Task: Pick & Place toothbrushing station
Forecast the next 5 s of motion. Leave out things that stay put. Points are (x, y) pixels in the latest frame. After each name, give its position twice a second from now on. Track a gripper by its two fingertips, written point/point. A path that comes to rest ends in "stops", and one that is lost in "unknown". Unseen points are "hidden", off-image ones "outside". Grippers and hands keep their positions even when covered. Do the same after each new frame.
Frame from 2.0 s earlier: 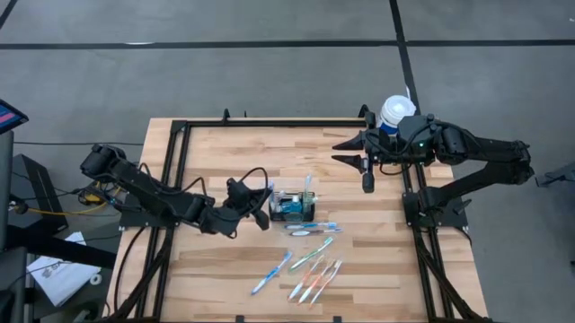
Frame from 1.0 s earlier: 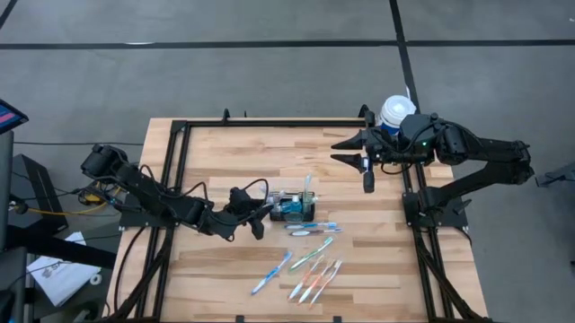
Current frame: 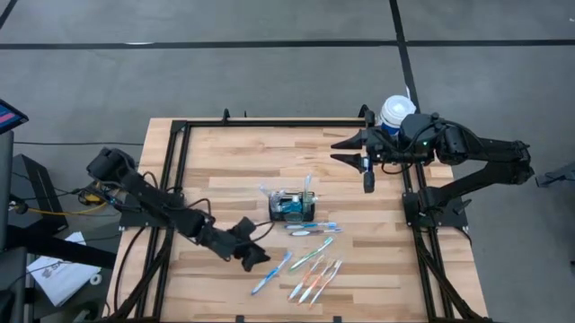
blue and white toothbrush: (271, 274) (271, 274) (271, 274) (273, 275) (277, 278) (280, 269) (282, 216) (273, 192) (274, 194) (274, 198) (276, 205)
robot's left gripper: (265, 251)/(270, 257) (275, 253)/(282, 259) (274, 253)/(282, 259) (285, 266)/(293, 272) (286, 267)/(287, 268) (295, 259)/(295, 259) (277, 200)/(277, 200) (275, 183)/(275, 183) (278, 189)/(278, 189) (272, 191)/(272, 191) (276, 206)/(276, 207)

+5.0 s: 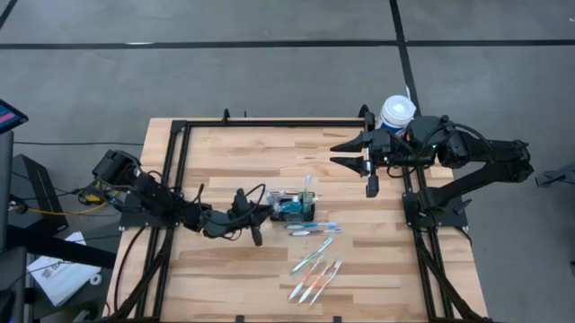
light blue toothbrush: (311, 225) (311, 225) (311, 225) (311, 225) (311, 225) (311, 225) (309, 225) (306, 225) (301, 239) (302, 223) (303, 207)
robot's left gripper: (276, 206)/(276, 207) (272, 204)/(276, 212) (258, 184)/(256, 194) (272, 194)/(270, 207) (258, 187)/(255, 201) (261, 188)/(260, 201) (264, 186)/(264, 198) (264, 188)/(263, 200) (264, 188)/(263, 200) (265, 183)/(265, 194) (268, 177)/(267, 189)
robot's right gripper: (330, 158)/(330, 151) (330, 158)/(330, 150) (330, 156)/(330, 148) (344, 175)/(346, 169) (346, 207)/(348, 203) (339, 211)/(341, 207) (331, 224)/(332, 221) (323, 228)/(324, 226) (323, 241)/(323, 241) (330, 250)/(330, 250) (329, 212)/(329, 212)

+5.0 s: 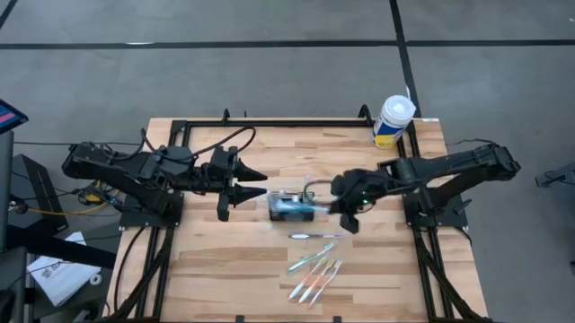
light blue toothbrush: (303, 207) (314, 213) (306, 207) (293, 200) (282, 195) (280, 197) (281, 198) (277, 199) (275, 199) (274, 198) (275, 194)
robot's left gripper: (268, 177)/(267, 189) (284, 190)/(284, 199) (296, 184)/(294, 191) (284, 185)/(284, 192) (287, 187)/(286, 193) (295, 195)/(293, 201) (293, 182)/(292, 188) (293, 187)/(291, 193) stops
robot's right gripper: (329, 212)/(329, 212) (357, 203)/(357, 203) (325, 195)/(325, 195) (318, 185)/(318, 185) (313, 184)/(313, 184) (309, 184)/(309, 184) (311, 185)/(311, 185) (310, 185)/(310, 185) (307, 184)/(307, 184) stops

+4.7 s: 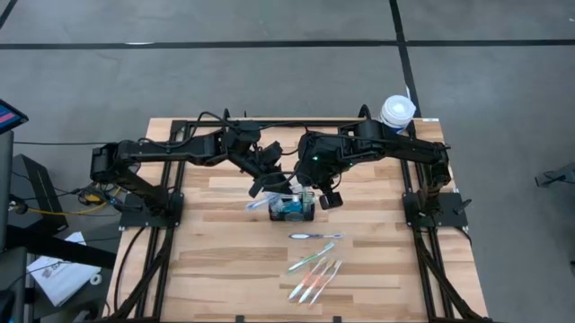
light blue toothbrush: (274, 197) (275, 192) (262, 160) (250, 164) (258, 190) (268, 196) (274, 195) (280, 194) (282, 196) (283, 199) (285, 200)
robot's left gripper: (292, 189)/(292, 192) (290, 192)/(290, 192) (275, 143)/(275, 144) (254, 162)/(254, 163) (260, 185)/(260, 185) (277, 192)/(278, 193) (284, 201)/(284, 202) (287, 199)/(287, 199) (285, 195)/(285, 196) (288, 198)/(288, 199) (287, 195)/(288, 201)
robot's right gripper: (304, 184)/(304, 184) (316, 181)/(315, 174) (324, 147)/(326, 137) (338, 127)/(342, 118) (334, 128)/(338, 119) (334, 127)/(337, 117) (332, 130)/(335, 120) (329, 136)/(331, 127) stops

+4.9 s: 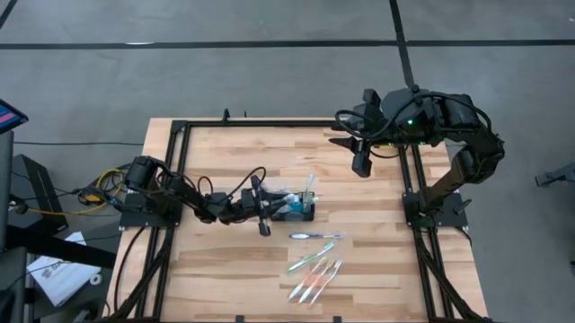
light blue toothbrush: (284, 201) (288, 198) (293, 195) (293, 195) (293, 195) (293, 195) (293, 195) (293, 195) (293, 195) (295, 195) (291, 184)
robot's left gripper: (288, 196)/(289, 200) (281, 190)/(283, 201) (262, 174)/(263, 186) (282, 165)/(283, 174) (304, 185)/(305, 192) (302, 180)/(304, 187) (300, 179)/(302, 186) (301, 184)/(304, 190) (303, 182)/(304, 186) (304, 185)/(304, 186) (302, 170)/(302, 170)
robot's right gripper: (329, 139)/(332, 130) (329, 139)/(331, 130) (330, 130)/(333, 120) (334, 115)/(337, 105) (339, 114)/(342, 104) (346, 114)/(349, 104) stops

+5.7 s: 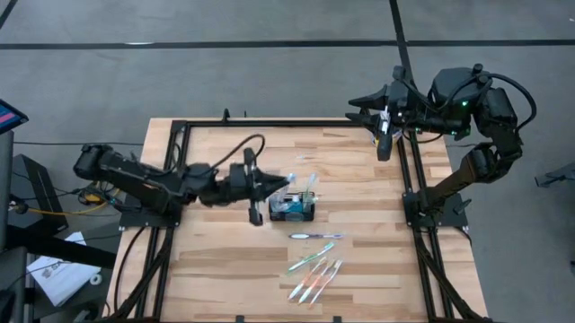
robot's left gripper: (289, 178)/(289, 179) (263, 183)/(264, 183) (272, 191)/(272, 191) (278, 198)/(278, 198) (282, 205)/(282, 206) (282, 205)/(284, 213) (267, 194)/(267, 210) (239, 169)/(235, 183) (237, 172)/(231, 186) (244, 181)/(239, 194) (250, 184)/(246, 195)
robot's right gripper: (345, 114)/(348, 104) (340, 117)/(342, 106) (324, 126)/(327, 115) (326, 126)/(329, 115) (327, 131)/(328, 120) (327, 132)/(328, 121) (329, 120)/(331, 109) (346, 114)/(350, 105) (343, 205)/(347, 198) (338, 242)/(342, 236) (323, 237)/(328, 239)

